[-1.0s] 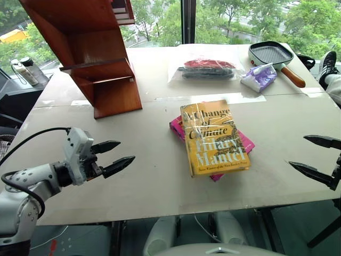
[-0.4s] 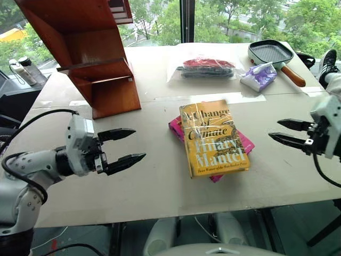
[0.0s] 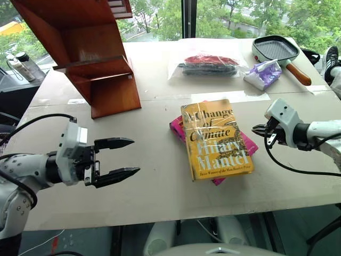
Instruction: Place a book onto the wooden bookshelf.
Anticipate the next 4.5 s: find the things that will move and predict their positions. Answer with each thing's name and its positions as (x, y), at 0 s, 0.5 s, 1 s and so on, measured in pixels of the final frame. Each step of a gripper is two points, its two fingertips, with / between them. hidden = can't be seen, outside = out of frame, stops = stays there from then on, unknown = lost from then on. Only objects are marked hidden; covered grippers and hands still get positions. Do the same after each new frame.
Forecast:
yellow paperback book: (213, 139) (204, 140) (198, 141) (198, 141) (196, 137) (192, 127) (175, 91) (145, 37) (103, 47) (92, 53)
left gripper: (135, 141)/(141, 169) (136, 146)/(143, 172) (135, 150)/(145, 171) (154, 151)/(160, 148) (175, 142)/(177, 132) (174, 135)/(176, 128) (160, 101)/(161, 95) (131, 44)/(130, 34) (104, 53)/(102, 41) (98, 60)/(94, 40)
right gripper: (253, 127)/(251, 130) (229, 132)/(228, 134) (225, 132)/(224, 134) (256, 128)/(250, 153) (264, 134)/(259, 170) (267, 135)/(259, 171) (273, 116)/(263, 149) (287, 84)/(273, 112) (290, 63)/(277, 92) (292, 56)/(278, 85)

